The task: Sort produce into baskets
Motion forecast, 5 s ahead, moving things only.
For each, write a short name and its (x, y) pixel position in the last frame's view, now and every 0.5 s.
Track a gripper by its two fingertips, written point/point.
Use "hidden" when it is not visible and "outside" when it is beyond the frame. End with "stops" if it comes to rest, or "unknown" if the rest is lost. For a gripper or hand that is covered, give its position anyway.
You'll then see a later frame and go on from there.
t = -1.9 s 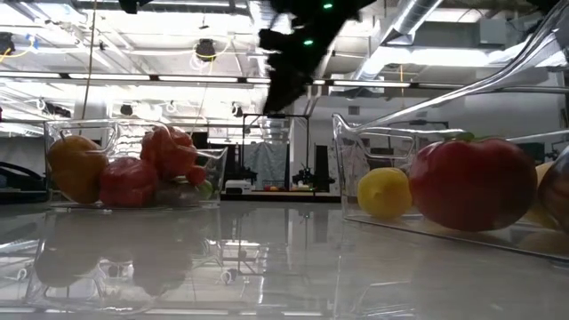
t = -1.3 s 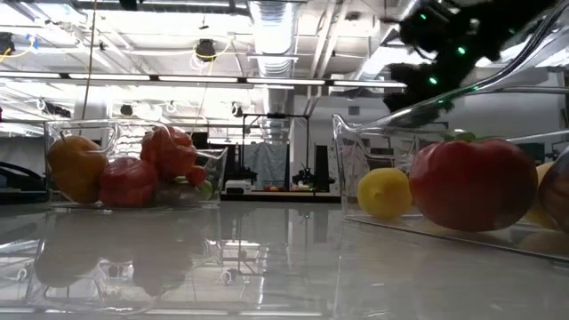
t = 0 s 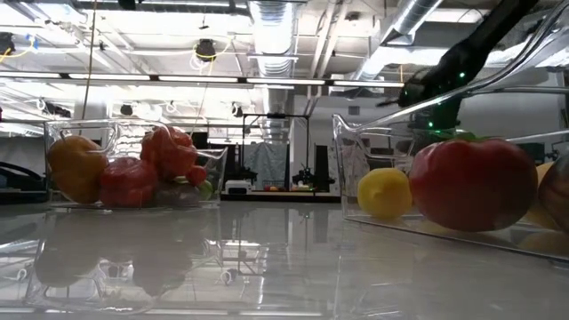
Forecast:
robot's right gripper: (419, 179)/(441, 176) (424, 206)/(446, 202) (420, 197)/(435, 193) (425, 196)/(428, 195) (424, 199)/(434, 196) (435, 201)/(451, 195) (434, 193)/(449, 187) (450, 196)/(463, 188) (454, 204)/(464, 196) (454, 195)/(461, 190) (416, 83)/(417, 97)

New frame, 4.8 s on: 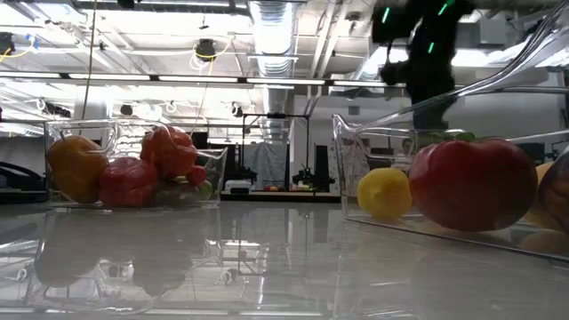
green apple: (434, 151) (458, 47) (443, 187) hidden hidden hidden hidden hidden hidden hidden hidden
robot's left gripper: outside outside outside outside (141, 15)/outside (145, 37)/(138, 21) (149, 70)/(151, 63) (151, 95)/(151, 94) stops
robot's right gripper: (423, 140)/(429, 142) (449, 9)/(429, 38) (441, 50)/(423, 68) (466, 64)/(448, 83) (478, 50)/(460, 74) (480, 40)/(453, 65) (456, 76)/(443, 94) stops

